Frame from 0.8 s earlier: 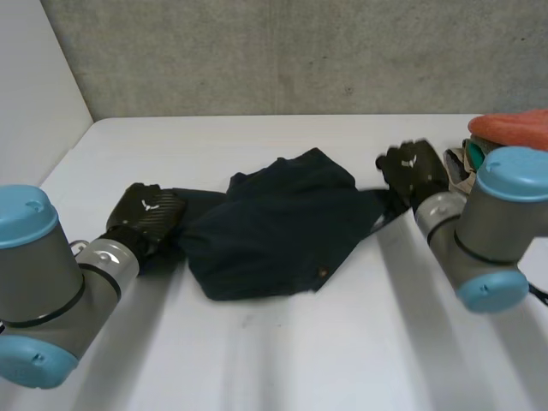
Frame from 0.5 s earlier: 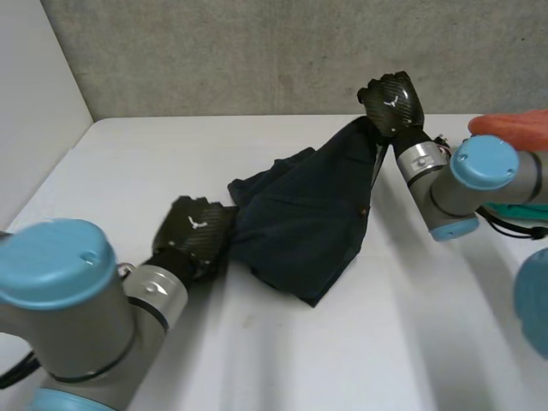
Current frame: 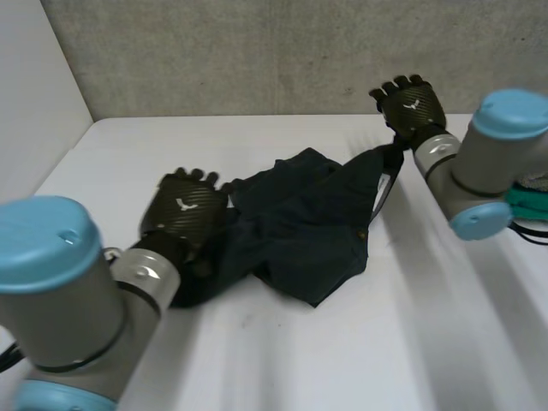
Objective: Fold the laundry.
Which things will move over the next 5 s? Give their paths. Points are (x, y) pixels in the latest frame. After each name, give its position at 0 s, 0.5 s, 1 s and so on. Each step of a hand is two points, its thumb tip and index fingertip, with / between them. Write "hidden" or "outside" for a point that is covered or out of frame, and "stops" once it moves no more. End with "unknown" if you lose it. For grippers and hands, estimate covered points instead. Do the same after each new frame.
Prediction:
dark shorts: (291, 227) (289, 226) (287, 225) (285, 219) (295, 213) (313, 233) (316, 240) (306, 239) (282, 234) (258, 229) (251, 228)
left robot hand: (214, 261)/(230, 187) (191, 256)/(203, 209) (169, 251)/(176, 231) (160, 236)/(166, 222) (127, 187)/(130, 175) (177, 240)/(190, 186) (216, 262)/(228, 222) (224, 264)/(232, 242) (196, 255)/(205, 234) (168, 246)/(177, 227) (156, 283)/(167, 263)
right robot hand: (396, 145)/(372, 93) (367, 231)/(344, 175) (338, 317)/(316, 256) (317, 274)/(303, 247) (390, 192)/(377, 175) (394, 190)/(382, 174) (389, 212)/(376, 193) (386, 230)/(371, 210) (379, 243)/(364, 225) (373, 255)/(358, 239) (369, 268)/(355, 252)

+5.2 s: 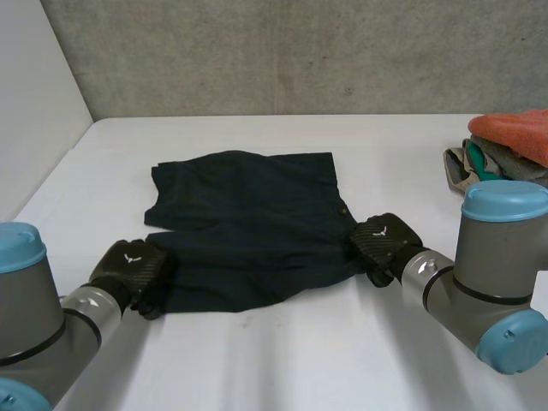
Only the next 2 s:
dark shorts: (253, 229) (253, 219) (260, 201) (268, 182) (274, 168)
left robot hand: (156, 311)/(167, 289) (146, 267)/(157, 248) (154, 242)/(163, 225) (163, 217)/(170, 202) (170, 197)/(176, 183)
right robot hand: (369, 273)/(355, 256) (375, 245)/(362, 229) (373, 218)/(361, 202) (371, 191)/(360, 174) (370, 170)/(360, 152)

